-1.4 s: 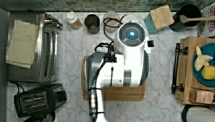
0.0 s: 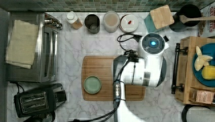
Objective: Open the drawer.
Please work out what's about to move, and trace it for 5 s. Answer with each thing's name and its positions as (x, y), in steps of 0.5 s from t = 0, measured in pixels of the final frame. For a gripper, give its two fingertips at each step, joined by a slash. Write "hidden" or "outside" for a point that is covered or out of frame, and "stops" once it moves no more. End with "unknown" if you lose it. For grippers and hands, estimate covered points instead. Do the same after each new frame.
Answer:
wooden drawer with black handle: (202, 71) (202, 71) (202, 71) (202, 71) (202, 71) (202, 71) (200, 71) (198, 70) (196, 70) (188, 69) (175, 68)
gripper: (153, 59)/(137, 56) (173, 64)/(157, 60) (183, 63)/(167, 61) (182, 64)/(166, 63) (183, 63)/(168, 61) (181, 65)/(166, 63) (180, 70)/(166, 67) (178, 70)/(164, 67) (174, 69)/(161, 65) (162, 68)/(149, 65) (149, 65)/(135, 63)

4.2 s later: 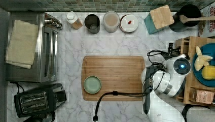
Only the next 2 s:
wooden drawer with black handle: (195, 70) (182, 69) (170, 68) (167, 68) (167, 68)
gripper: (170, 69)/(157, 65) (156, 66)/(143, 64) (144, 65)/(131, 64) (142, 65)/(129, 62) (142, 65)/(129, 62)

